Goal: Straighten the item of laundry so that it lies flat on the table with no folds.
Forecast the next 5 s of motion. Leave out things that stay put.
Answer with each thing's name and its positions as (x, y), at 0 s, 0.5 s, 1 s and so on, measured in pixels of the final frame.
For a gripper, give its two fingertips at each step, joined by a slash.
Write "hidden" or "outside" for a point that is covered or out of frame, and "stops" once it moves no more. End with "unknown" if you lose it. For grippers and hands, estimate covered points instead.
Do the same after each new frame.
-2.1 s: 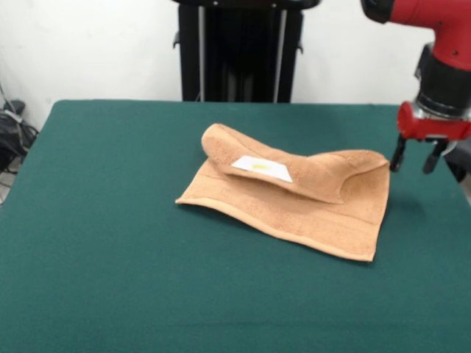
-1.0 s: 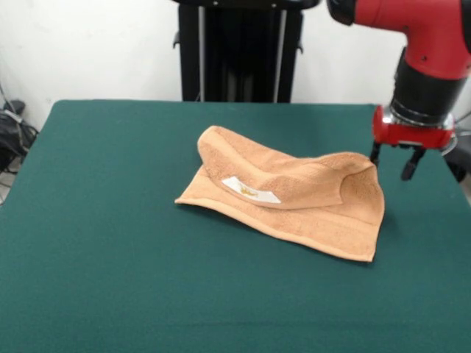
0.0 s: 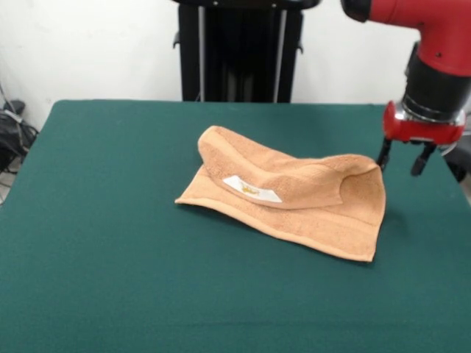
gripper: (412, 175)/(386, 173) (436, 174)/(411, 174) (446, 185)/(421, 184) (446, 193)/(420, 193) (456, 192)/(430, 192) (470, 198)/(443, 199) outside/(444, 205) (452, 212)/(422, 211) (438, 216)/(408, 214) (423, 214)/(393, 212) (392, 208)/(363, 205)

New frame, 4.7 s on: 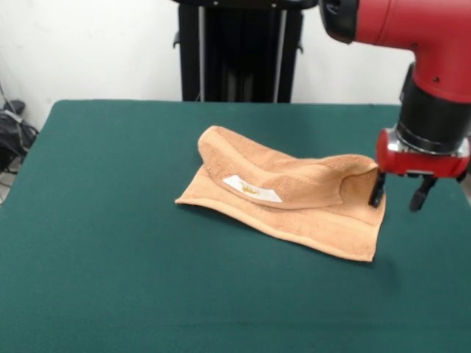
gripper: (411, 211)/(382, 209) (382, 207)/(353, 205) (377, 212)/(348, 209) (376, 215)/(348, 212) (370, 216)/(341, 213) (355, 218)/(327, 214) (351, 217)/(323, 214) (351, 222)/(322, 219) (343, 223)/(316, 220) (340, 216)/(313, 213) (340, 209)/(313, 207)

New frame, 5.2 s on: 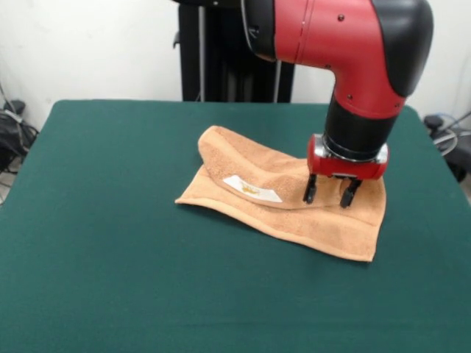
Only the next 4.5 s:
peach towel: (291, 194) (291, 194) (291, 193) (293, 192) (294, 189) (292, 186) (289, 182) (282, 174) (279, 165) (281, 160)
gripper: (339, 206)/(313, 204) (336, 201)/(310, 199) (329, 194)/(304, 193) (328, 182)/(303, 180) (326, 167)/(302, 165) (322, 161)/(298, 159) (318, 153)/(295, 151) (315, 143)/(293, 141) (317, 132)/(295, 130) (323, 124)/(303, 123)

